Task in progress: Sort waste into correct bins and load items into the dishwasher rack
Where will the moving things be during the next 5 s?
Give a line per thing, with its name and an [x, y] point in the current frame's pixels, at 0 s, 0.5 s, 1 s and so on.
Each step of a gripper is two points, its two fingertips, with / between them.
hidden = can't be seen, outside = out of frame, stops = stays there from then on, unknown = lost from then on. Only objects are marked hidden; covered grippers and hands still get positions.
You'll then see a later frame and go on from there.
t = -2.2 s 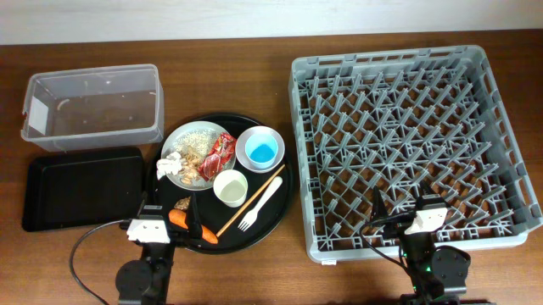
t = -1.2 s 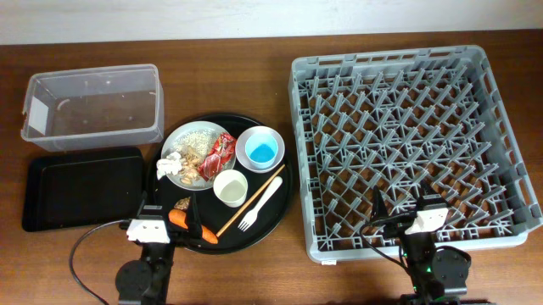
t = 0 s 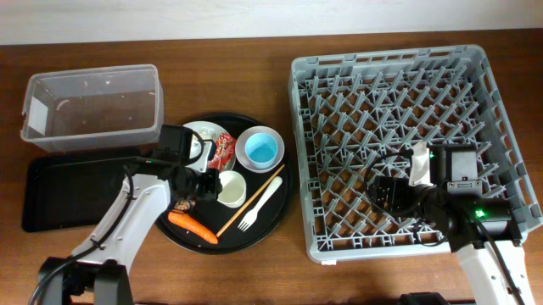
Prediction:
white cup: [231, 189] [272, 169] [305, 153] [307, 153] [307, 152] [314, 153] [316, 155] [334, 160] [413, 177] [479, 192] [473, 191]
robot's left gripper: [211, 190]/[221, 189] [254, 153]/[254, 153] [294, 146]/[294, 146] [296, 148]/[296, 148] [297, 150]/[297, 150] [304, 152]/[304, 152] [305, 152]/[305, 152] [260, 157]/[263, 157] [216, 176]/[221, 175] [214, 176]/[222, 175] [229, 147]/[250, 147]
robot's right gripper: [370, 190]/[411, 194] [348, 173]/[383, 163] [323, 177]/[330, 151] [318, 180]/[322, 151] [320, 175]/[322, 156] [319, 171]/[321, 144] [319, 172]/[321, 149] [324, 166]/[336, 159] [473, 174]/[497, 188] [471, 178]/[504, 203] [385, 152]/[416, 158]

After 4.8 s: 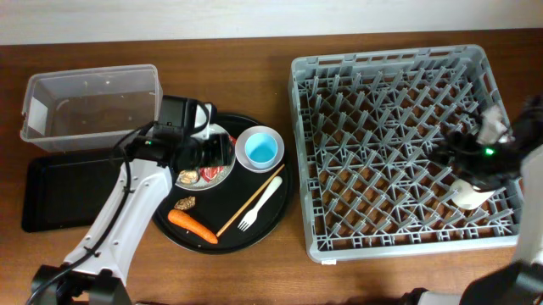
blue cup: [261, 150] [264, 150] [278, 148] [288, 146] [289, 145] [289, 144] [461, 103] [494, 144] [484, 152] [486, 151] hidden
robot's left gripper: [211, 154]/[233, 152] [250, 150]/[250, 150] [263, 130]/[263, 130] [273, 140]/[273, 140] [273, 142]/[273, 142] [272, 138]/[274, 139] [224, 165]/[234, 163] [223, 165]/[233, 163] [223, 165]/[233, 163] [216, 152]/[232, 150] [241, 164]/[253, 163]
robot's right gripper: [427, 156]/[456, 174] [381, 153]/[411, 158] [372, 147]/[400, 150] [309, 168]/[312, 147] [289, 171]/[293, 147] [289, 164]/[294, 146] [447, 119]/[472, 125] [486, 141]/[507, 154] [475, 134]/[513, 159] [369, 127]/[405, 131] [351, 138]/[388, 137]

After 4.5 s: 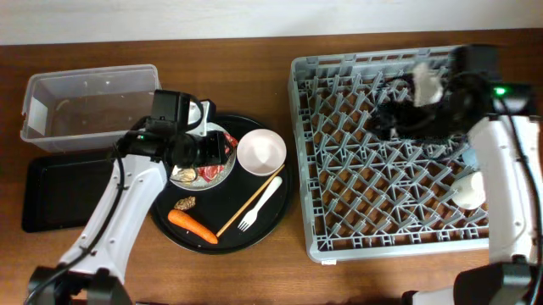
pink bowl: [261, 152] [264, 147] [267, 142] [300, 132] [342, 119] [403, 92] [452, 86] hidden [392, 117] stops
robot's left gripper: [216, 152]/[232, 150] [241, 164]/[253, 163] [238, 146]/[238, 146] [276, 150]/[276, 150] [276, 149]/[279, 150] [205, 154]/[230, 150] [202, 154]/[230, 149] [202, 154]/[230, 149] [200, 157]/[231, 152] [210, 175]/[241, 173] [198, 162]/[229, 162]
robot's right gripper: [369, 127]/[405, 131] [351, 138]/[388, 137] [351, 140]/[388, 139] [323, 153]/[347, 150] [331, 153]/[331, 153] [457, 78]/[458, 78] [458, 101]/[458, 101] [418, 137]/[424, 137] [429, 133]/[471, 144] [399, 145]/[435, 154] [399, 146]/[435, 154]

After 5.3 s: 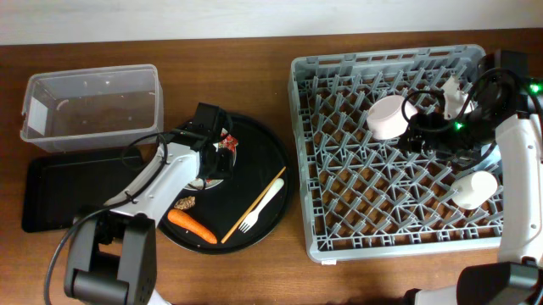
red wrapper: [217, 156] [220, 152] [223, 147] [137, 57] [145, 108] hidden hidden hidden [145, 108] hidden [145, 108]
crumpled white tissue: hidden hidden hidden [169, 165] [169, 165] [169, 165] hidden [167, 161] hidden [116, 128] [116, 128]
robot's left gripper: [197, 170]/[225, 169] [204, 173]/[213, 172] [208, 164]/[208, 164] [127, 87]/[127, 87] [109, 107]/[130, 97] [160, 165]/[183, 159] [161, 170]/[183, 164] [170, 163]/[170, 163] [120, 97]/[131, 92] [144, 116]/[166, 106] [223, 150]/[245, 149]

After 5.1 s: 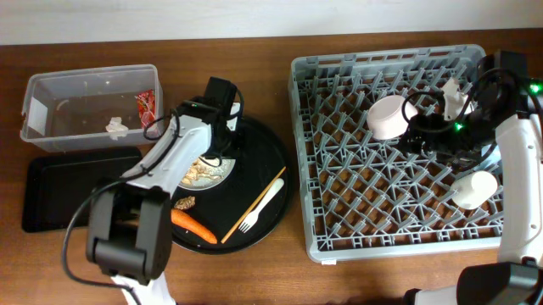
grey plate: [199, 155] [199, 155] [198, 155] [195, 157] [192, 160] [186, 161] [168, 167] [120, 175] [100, 174] [86, 167] [75, 153]
rice and peanut shells: [197, 158] [197, 158] [197, 158] [194, 160] [192, 164] [186, 164] [168, 170] [120, 180] [100, 188] [88, 196] [92, 194]
orange carrot: [193, 226] [193, 226] [193, 226] [197, 227] [204, 229] [197, 232] stops
white plastic fork: [261, 206] [261, 206] [261, 206] [264, 202] [267, 197] [261, 200] stops
robot's left gripper: [226, 152]/[247, 151] [228, 162]/[247, 162] [229, 167]/[241, 167] [230, 165]/[235, 165] [230, 165]/[232, 165] [220, 169]/[220, 169] [212, 170]/[212, 170] [156, 160]/[156, 160] [131, 154]/[131, 154] [93, 147]/[93, 147] [66, 137]/[66, 137]

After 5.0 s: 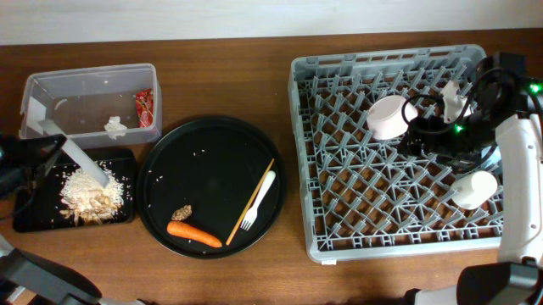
grey plate: [75, 153] [134, 157] [193, 161] [226, 169] [226, 169] [226, 169] [233, 159] [238, 153] hidden hidden [339, 110]
robot's left gripper: [66, 137]/[66, 137] [66, 138]/[66, 138] [206, 143]/[206, 143] [234, 159]/[254, 162] [100, 158]/[127, 144] [99, 157]/[127, 144] [104, 162]/[131, 149] [103, 160]/[130, 146] [103, 160]/[130, 146] [103, 160]/[130, 146] [115, 158]/[143, 146]
robot's right gripper: [399, 150]/[435, 160] [399, 151]/[435, 161] [399, 151]/[435, 161] [397, 151]/[437, 161] [265, 160]/[301, 137] [247, 168]/[270, 160] [258, 167]/[258, 167] [341, 72]/[342, 72] [400, 89]/[400, 89] [330, 111]/[353, 104] [370, 126]/[421, 127]

